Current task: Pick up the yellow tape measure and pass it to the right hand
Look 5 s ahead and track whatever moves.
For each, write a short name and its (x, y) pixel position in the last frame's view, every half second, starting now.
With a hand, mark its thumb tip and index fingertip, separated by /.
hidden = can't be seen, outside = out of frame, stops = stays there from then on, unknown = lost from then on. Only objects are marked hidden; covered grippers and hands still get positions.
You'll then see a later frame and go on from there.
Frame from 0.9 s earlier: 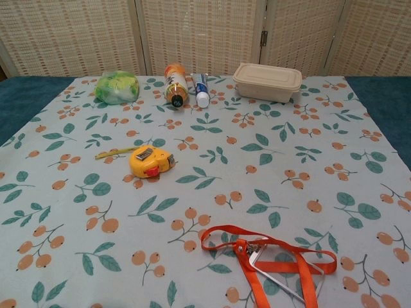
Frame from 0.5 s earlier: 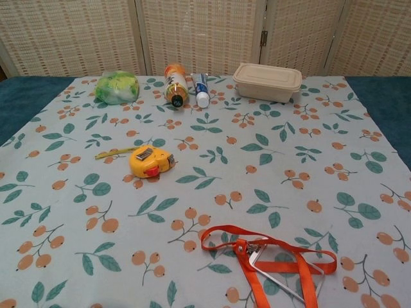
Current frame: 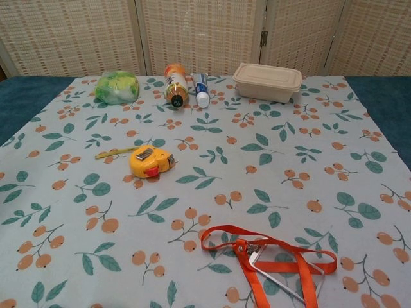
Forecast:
yellow tape measure: (150, 161) (150, 161) (150, 161) (150, 161) (150, 160) (153, 164) (178, 144) (207, 123) (218, 126) (228, 128) (228, 130)
left robot hand: outside (84, 139)/(121, 85) (121, 169)/(159, 126) (137, 175)/(171, 143) (133, 173)/(161, 146) (137, 177)/(161, 150) (163, 161)/(182, 128) (191, 145)/(210, 102) (203, 150)/(220, 106) (214, 152)/(230, 107) (212, 154)/(229, 109)
right robot hand: outside outside outside outside outside outside outside (334, 111)/(321, 90) (287, 118)/(278, 100) (258, 128)/(252, 107) (262, 131)/(258, 115)

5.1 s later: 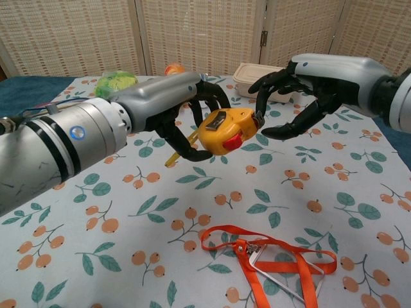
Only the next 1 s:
yellow tape measure: (228, 130) (228, 135) (220, 137)
left robot hand: (211, 155)/(229, 110) (213, 159)/(230, 115) (204, 160)/(221, 117)
right robot hand: (263, 132)/(259, 117) (259, 134)/(263, 127) (260, 130)/(268, 125)

